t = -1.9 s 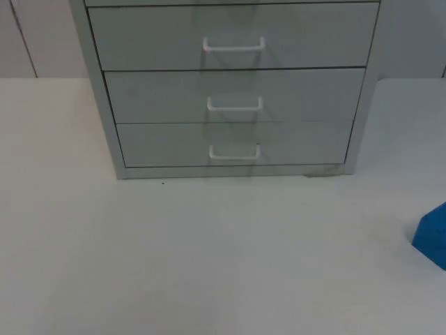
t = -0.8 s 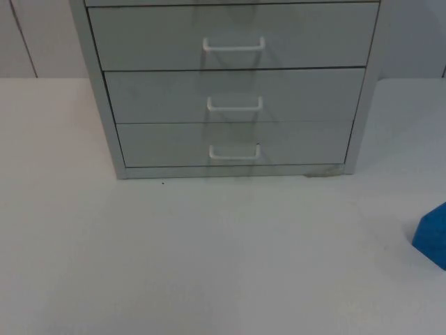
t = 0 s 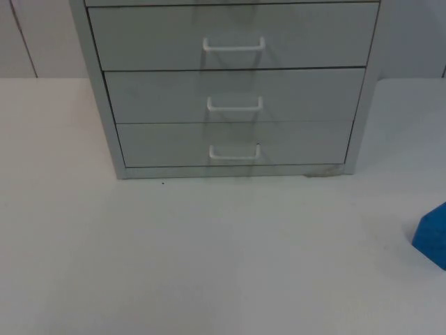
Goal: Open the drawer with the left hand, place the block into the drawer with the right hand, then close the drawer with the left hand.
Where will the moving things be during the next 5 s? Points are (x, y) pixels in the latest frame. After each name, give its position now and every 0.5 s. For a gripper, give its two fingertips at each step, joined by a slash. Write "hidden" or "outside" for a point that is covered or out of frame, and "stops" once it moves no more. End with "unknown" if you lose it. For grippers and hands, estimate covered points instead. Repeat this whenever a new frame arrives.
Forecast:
robot's left gripper: outside outside outside outside outside (138, 51)/(161, 63) (224, 153)/(233, 187) (237, 159)/(236, 202) (238, 154)/(237, 192) (235, 154)/(234, 187) (233, 162)/(232, 194)

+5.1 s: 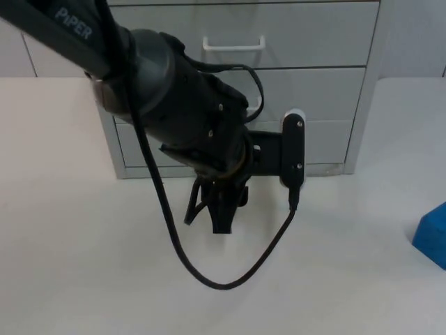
grey drawer with white handle: (234, 144) (234, 144) (233, 157) (231, 193) stops
robot's left gripper: (231, 161)/(231, 193) (227, 167)/(226, 177) (227, 199)/(227, 202) (216, 279)/(215, 284) (214, 287)/(214, 291) (206, 267)/outside (196, 188)/(199, 276) (171, 78)/(214, 180) (60, 23)/(126, 111) outside outside

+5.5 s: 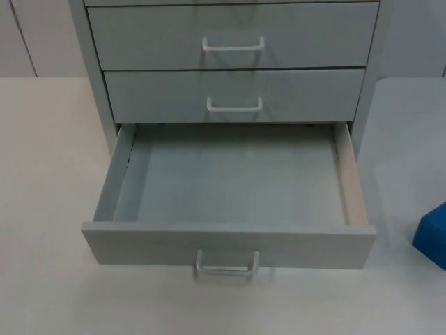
blue block: (440, 236) (440, 236) (441, 237) (443, 238) (445, 192) hidden (424, 117) (366, 148) (308, 180) (274, 200) (274, 200)
robot's right gripper: outside outside (436, 245)/outside (439, 261)/outside outside outside (417, 134)/outside (280, 172)/(319, 163) (256, 208)/(291, 201) (256, 216)/(291, 210) (249, 178)/(300, 172)

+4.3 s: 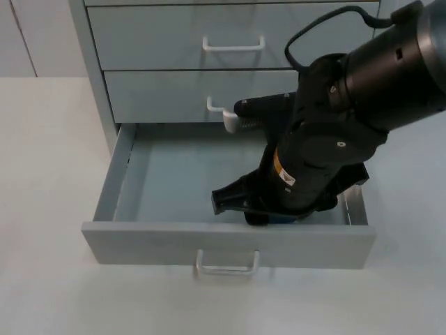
robot's left gripper: outside outside outside outside outside outside outside outside outside (106, 43)/(106, 43) (205, 187)/(205, 187)
robot's right gripper: (257, 217)/(291, 211) (248, 215)/(296, 207) (275, 136)/(334, 128) (289, 154)/(349, 141) (379, 223)/(442, 201) outside outside outside outside outside outside

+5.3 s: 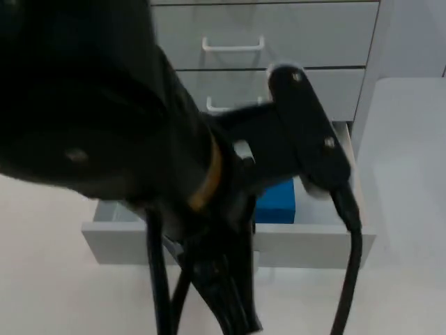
grey drawer with white handle: (231, 196) (231, 196) (231, 196) (233, 184) (234, 156) (234, 147) stops
blue block: (274, 200) (274, 200) (274, 200) (276, 182) hidden hidden hidden hidden hidden hidden hidden
robot's left gripper: (226, 238)/(226, 238) (217, 267)/(217, 267) (236, 261)/(236, 261) (239, 230)/(239, 230) (222, 170)/(222, 170) (214, 139)/(214, 139) (217, 157)/(217, 157) (268, 157)/(268, 157) (235, 116)/(235, 116) (47, 57)/(47, 57) outside

